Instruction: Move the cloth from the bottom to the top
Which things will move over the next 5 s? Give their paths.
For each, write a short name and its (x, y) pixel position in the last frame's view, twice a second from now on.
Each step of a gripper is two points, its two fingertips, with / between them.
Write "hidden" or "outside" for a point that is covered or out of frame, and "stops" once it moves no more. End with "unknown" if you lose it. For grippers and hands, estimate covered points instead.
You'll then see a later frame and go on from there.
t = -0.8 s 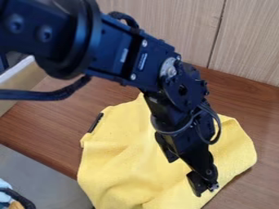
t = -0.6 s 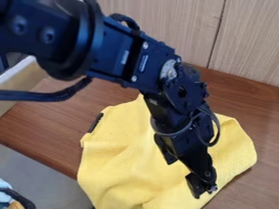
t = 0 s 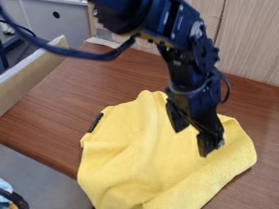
yellow cloth: (160, 155) (160, 155) (160, 156) (160, 156) (160, 156) (161, 154) (160, 146) (157, 142) (151, 141) (149, 140) (148, 141)
black robot gripper: (179, 131)/(204, 156) (190, 116)/(212, 136) (198, 109)/(215, 124) (201, 117)/(211, 123) (203, 118)/(208, 119) (202, 110)/(206, 111) (193, 82)/(197, 82) (179, 68)/(183, 68) (165, 68)/(170, 69) (158, 70)/(166, 72) (152, 70)/(167, 75)

